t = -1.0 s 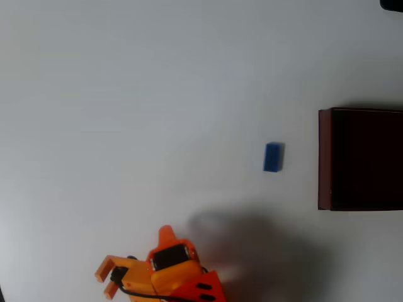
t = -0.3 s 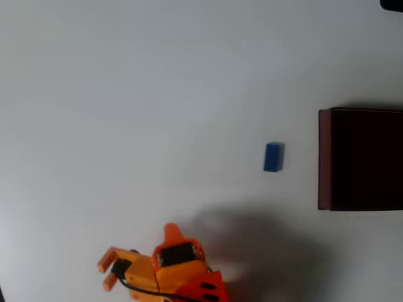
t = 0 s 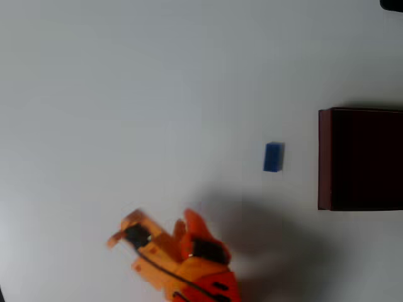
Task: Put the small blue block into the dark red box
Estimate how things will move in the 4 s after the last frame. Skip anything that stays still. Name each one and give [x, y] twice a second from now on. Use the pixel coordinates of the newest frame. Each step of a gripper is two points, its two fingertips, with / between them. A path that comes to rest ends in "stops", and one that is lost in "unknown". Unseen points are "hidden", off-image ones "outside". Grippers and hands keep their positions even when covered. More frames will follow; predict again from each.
small blue block: [272, 157] [272, 157] hidden hidden hidden hidden hidden hidden [353, 167]
gripper: [183, 220]/[186, 215] [230, 196]/[256, 190] [255, 173]/[281, 174] [257, 170]/[282, 173] [264, 168]/[284, 171] [282, 170]/[289, 171] [351, 184]/[360, 185] [343, 170]/[363, 164] [200, 203]/[200, 203]

